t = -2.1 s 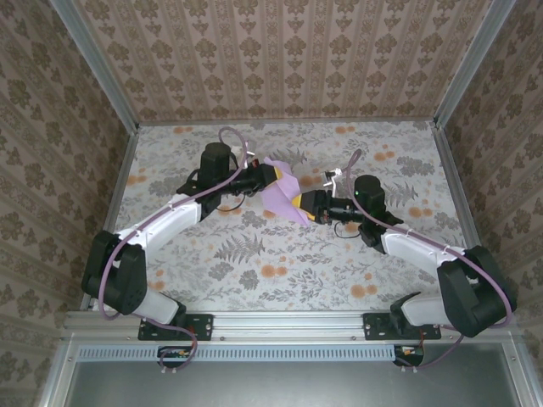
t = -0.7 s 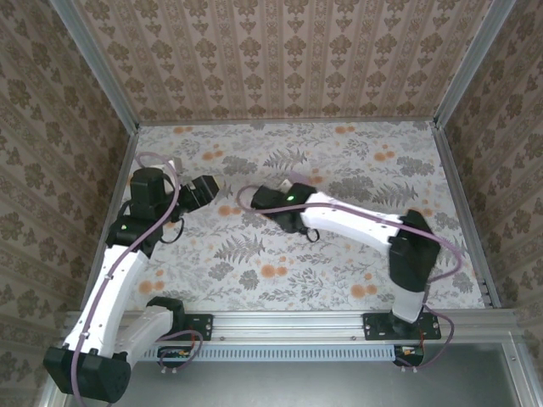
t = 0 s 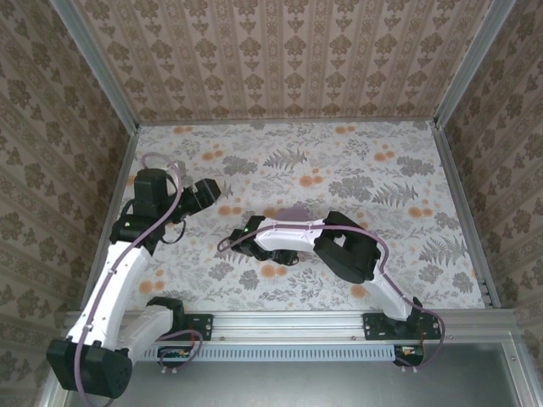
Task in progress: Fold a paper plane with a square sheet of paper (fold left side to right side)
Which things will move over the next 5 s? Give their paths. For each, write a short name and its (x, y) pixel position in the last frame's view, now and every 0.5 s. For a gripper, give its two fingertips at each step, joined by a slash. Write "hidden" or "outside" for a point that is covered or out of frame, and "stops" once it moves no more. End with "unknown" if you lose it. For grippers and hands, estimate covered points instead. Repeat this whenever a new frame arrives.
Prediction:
robot's left gripper: (199, 196)/(217, 187) (219, 209)/(231, 200) (257, 225)/(269, 218) (284, 223)/(291, 220) (284, 222)/(285, 222) (287, 222)/(287, 222) (287, 224)/(287, 224) (285, 226)/(285, 226) (284, 229)/(284, 229) (279, 230)/(287, 229) (271, 225)/(288, 233)
robot's right gripper: (300, 245)/(301, 240) (293, 255)/(305, 241) (306, 232)/(332, 226) (318, 225)/(345, 227) (316, 219)/(336, 222) (303, 222)/(316, 226) (298, 218)/(305, 220) (301, 220)/(305, 222) (301, 224)/(306, 226) (306, 229)/(306, 229) (306, 229)/(306, 229)

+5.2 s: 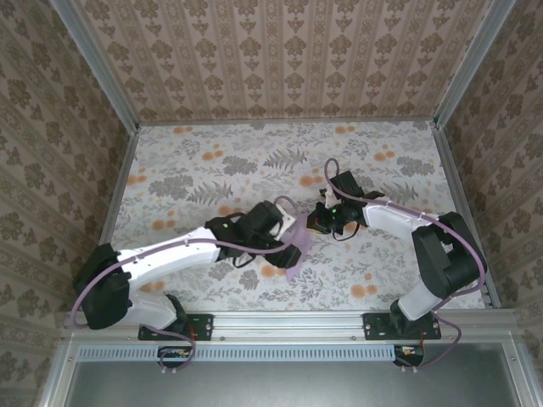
purple sheet of paper: (297, 242) (294, 242) (292, 242) (292, 241) (290, 240) (295, 234) (297, 229) (296, 230) stops
robot's left gripper: (279, 244)/(295, 255) (288, 253)/(306, 266) (285, 259)/(296, 267) (288, 262)/(291, 265) (290, 262)/(290, 262) (298, 255)/(298, 255) (300, 249)/(301, 249) (299, 250)/(299, 250) (295, 249)/(295, 249) stops
robot's right gripper: (307, 228)/(307, 228) (301, 228)/(301, 228) (300, 229)/(300, 229) (300, 228)/(300, 228) (300, 221)/(307, 224) (322, 218)/(336, 224) (318, 234)/(331, 238) (308, 235)/(320, 238) (303, 234)/(314, 238) (297, 229)/(307, 234) (293, 226)/(301, 230)

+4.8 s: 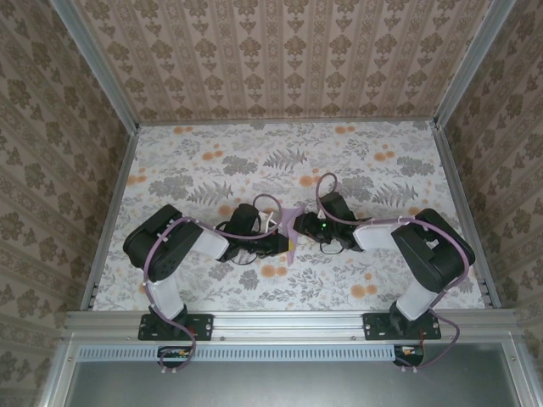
robot's left gripper: (292, 248)/(292, 248) (291, 249)/(292, 248) (283, 239)/(289, 236) (286, 236)/(291, 234) (286, 233)/(286, 233) stops
robot's right gripper: (294, 226)/(303, 230) (294, 226)/(302, 230) (294, 226)/(302, 230) (294, 226)/(302, 230) (294, 225)/(303, 230) (293, 219)/(303, 224) (290, 220)/(300, 226) (289, 219)/(299, 225) (289, 219)/(299, 225) (288, 216)/(300, 223) (293, 217)/(306, 224)

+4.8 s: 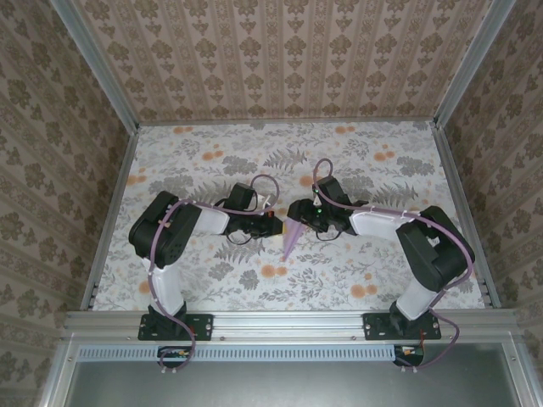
robot's right gripper: (290, 214)/(302, 221) (291, 218)/(304, 225) (290, 220)/(303, 227) (289, 220)/(302, 227) (289, 220)/(302, 227) (289, 220)/(302, 226) (289, 219)/(303, 226) (298, 218)/(303, 221) (298, 217)/(299, 217) (299, 221)/(299, 221) (299, 223)/(300, 223)

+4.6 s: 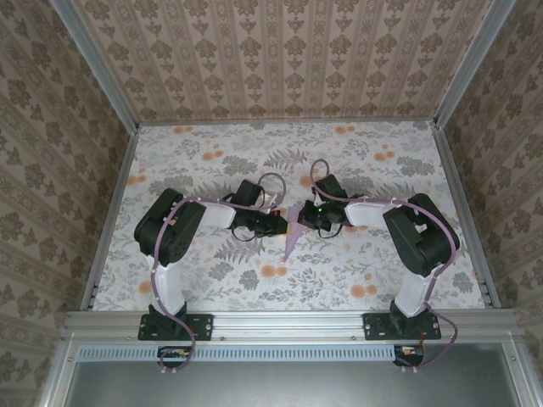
robot's left gripper: (289, 233)/(289, 233) (288, 232)/(288, 232) (284, 228)/(287, 227) (295, 238)/(298, 237) (293, 243)/(296, 243) (291, 246)/(294, 245) (290, 250)/(293, 249) stops
robot's right gripper: (299, 222)/(299, 222) (300, 223)/(300, 223) (299, 223)/(299, 223) (299, 223)/(299, 223) (299, 223)/(299, 223) (299, 223)/(299, 223) (299, 223)/(299, 223) (302, 218)/(302, 218) (298, 234)/(298, 234) stops

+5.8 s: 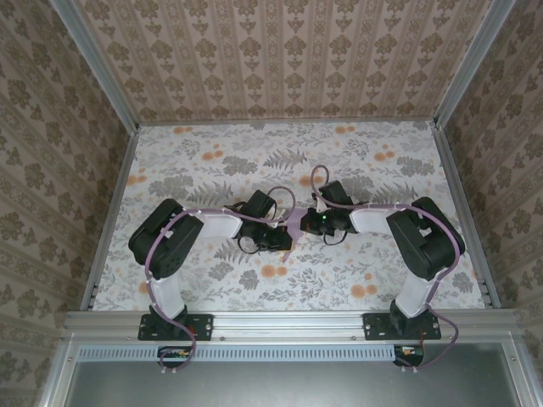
robot's right gripper: (302, 227)/(302, 227) (305, 221)/(305, 221) (308, 215)/(308, 215) (310, 211)/(310, 211) (311, 208)/(311, 208) (320, 194)/(321, 194) (296, 226)/(296, 226) (294, 233)/(294, 233) stops

